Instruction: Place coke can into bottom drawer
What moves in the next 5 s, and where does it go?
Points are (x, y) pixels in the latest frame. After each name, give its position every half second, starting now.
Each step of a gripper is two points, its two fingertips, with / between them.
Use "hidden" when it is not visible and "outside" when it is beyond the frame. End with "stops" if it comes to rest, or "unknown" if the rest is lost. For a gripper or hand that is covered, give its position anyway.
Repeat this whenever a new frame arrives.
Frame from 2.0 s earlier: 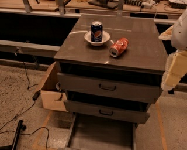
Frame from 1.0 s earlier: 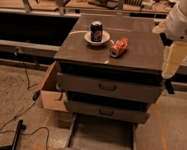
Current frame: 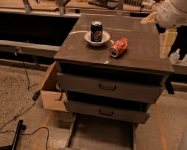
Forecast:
red coke can: (119, 47) (119, 47) (119, 47) (119, 47) (119, 47) (119, 47) (119, 47) (119, 47) (119, 46) (120, 44) (123, 40)
blue pepsi can: (97, 32) (97, 32) (97, 32) (97, 32) (97, 32) (97, 32) (97, 32) (98, 32) (100, 34) (102, 35) (103, 35)
robot gripper: (141, 22)/(163, 57) (140, 22)/(161, 57) (135, 24)/(160, 56) (127, 25)/(156, 54) (119, 27)/(148, 52) (113, 29)/(142, 52) (110, 32)/(138, 53) (108, 36)/(134, 54) (110, 41)/(128, 53) (113, 42)/(126, 51) (116, 38)/(130, 47)

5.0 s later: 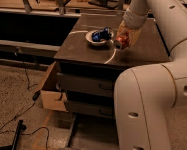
red coke can: (123, 40) (136, 42) (141, 50) (142, 58) (143, 61) (144, 71) (137, 87) (128, 99) (128, 100) (124, 111) (118, 122)
robot gripper: (116, 38)/(130, 47) (130, 38)/(143, 50) (136, 44)/(148, 58) (138, 52)/(148, 67) (139, 54)/(148, 71) (141, 64)/(147, 83) (134, 79)/(138, 99) (126, 91)/(128, 110) (126, 92)/(128, 111) (123, 103)/(123, 122) (117, 115)/(116, 132)

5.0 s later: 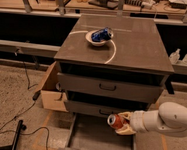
red coke can: (118, 122) (113, 129) (112, 132) (112, 134) (112, 135) (107, 137) (104, 136) (102, 136) (101, 135) (101, 136) (100, 140)
robot gripper: (117, 115)/(116, 132) (112, 122)/(111, 139) (111, 125)/(110, 141) (112, 127)/(110, 143) (111, 129)/(108, 143) (108, 131)/(105, 144) (105, 131)/(101, 143) (103, 131)/(100, 142) (102, 130)/(99, 142) (102, 131)/(99, 142) (104, 128)/(99, 147)

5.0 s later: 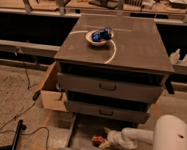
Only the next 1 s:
robot gripper: (104, 128)/(99, 147) (107, 126)/(102, 148) (109, 128)/(104, 144)

